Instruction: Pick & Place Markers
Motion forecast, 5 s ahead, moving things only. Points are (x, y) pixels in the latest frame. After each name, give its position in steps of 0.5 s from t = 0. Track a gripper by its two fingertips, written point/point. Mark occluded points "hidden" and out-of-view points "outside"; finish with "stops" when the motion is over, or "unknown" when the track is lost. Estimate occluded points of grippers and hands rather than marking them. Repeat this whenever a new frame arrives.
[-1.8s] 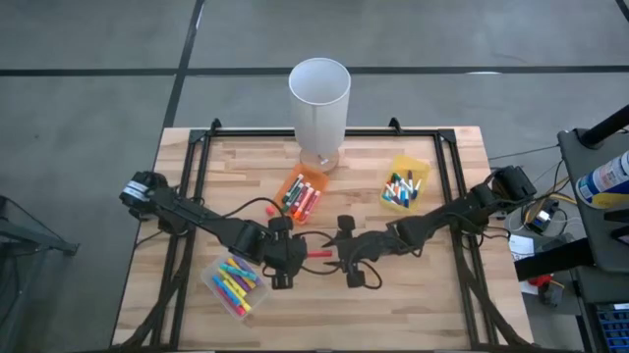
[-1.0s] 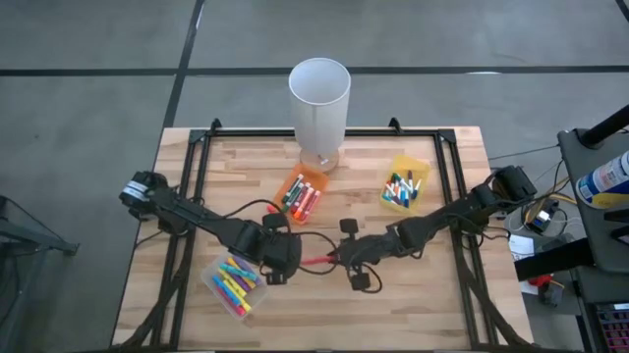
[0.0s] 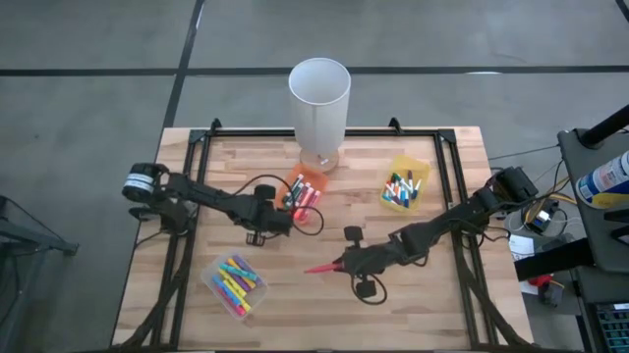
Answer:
red marker: (322, 268) (322, 268) (322, 268) (322, 268) (322, 267) (322, 258) (322, 253) (322, 253) (322, 254) (322, 259) (321, 261)
robot's left gripper: (265, 209)/(264, 218) (270, 208)/(268, 216) (272, 214)/(272, 219) (273, 222)/(274, 225) (276, 232)/(276, 232) (289, 253)/(289, 254) (289, 253)/(289, 254) (293, 252)/(293, 253) (295, 252)/(295, 253) (298, 255)/(298, 256) (302, 257)/(302, 257)
robot's right gripper: (335, 269)/(334, 265) (334, 269)/(334, 265) (334, 269)/(334, 265) (334, 269)/(334, 265) (334, 269)/(334, 265) (333, 259)/(332, 254) stops

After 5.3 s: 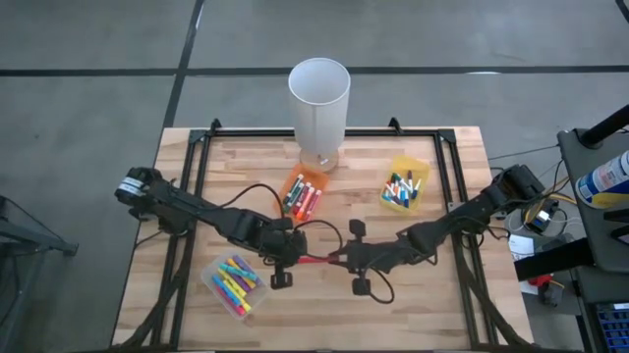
red marker: (319, 259) (319, 259) (319, 257) (319, 252) (310, 263) (274, 273) (255, 269) (247, 277) (243, 287) stops
red marker cap: (302, 260) (301, 260) (301, 258) (302, 251) (292, 263) (256, 272) (238, 267) (234, 271) (233, 277) stops
robot's left gripper: (301, 258)/(301, 258) (300, 255)/(301, 259) (297, 249)/(298, 260) (280, 245)/(281, 257) (271, 224)/(273, 238) (258, 192)/(262, 205) (254, 187)/(257, 200) (255, 188)/(258, 201) (255, 191)/(258, 204) (255, 201)/(259, 213) (276, 216)/(276, 216)
robot's right gripper: (327, 257)/(327, 252) (327, 257)/(327, 253) (328, 257)/(328, 253) (329, 253)/(330, 248) (321, 262)/(322, 258) (286, 278)/(286, 274) (261, 270)/(263, 266) (243, 281)/(245, 275) (250, 287)/(252, 272) (264, 291)/(263, 291) (298, 265)/(298, 265)

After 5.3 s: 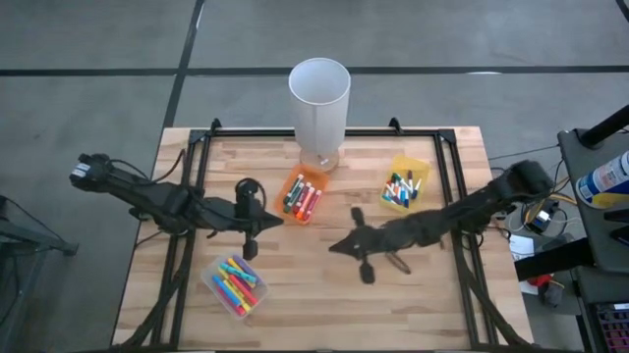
robot's left gripper: (283, 221)/(283, 221) (272, 224)/(272, 224) (265, 222)/(265, 222) (255, 236)/(255, 236) (245, 242)/(245, 242) stops
robot's right gripper: (325, 250)/(325, 250) (364, 232)/(363, 231) (390, 221)/(389, 221) (398, 223)/(398, 223) (406, 229)/(406, 229) stops

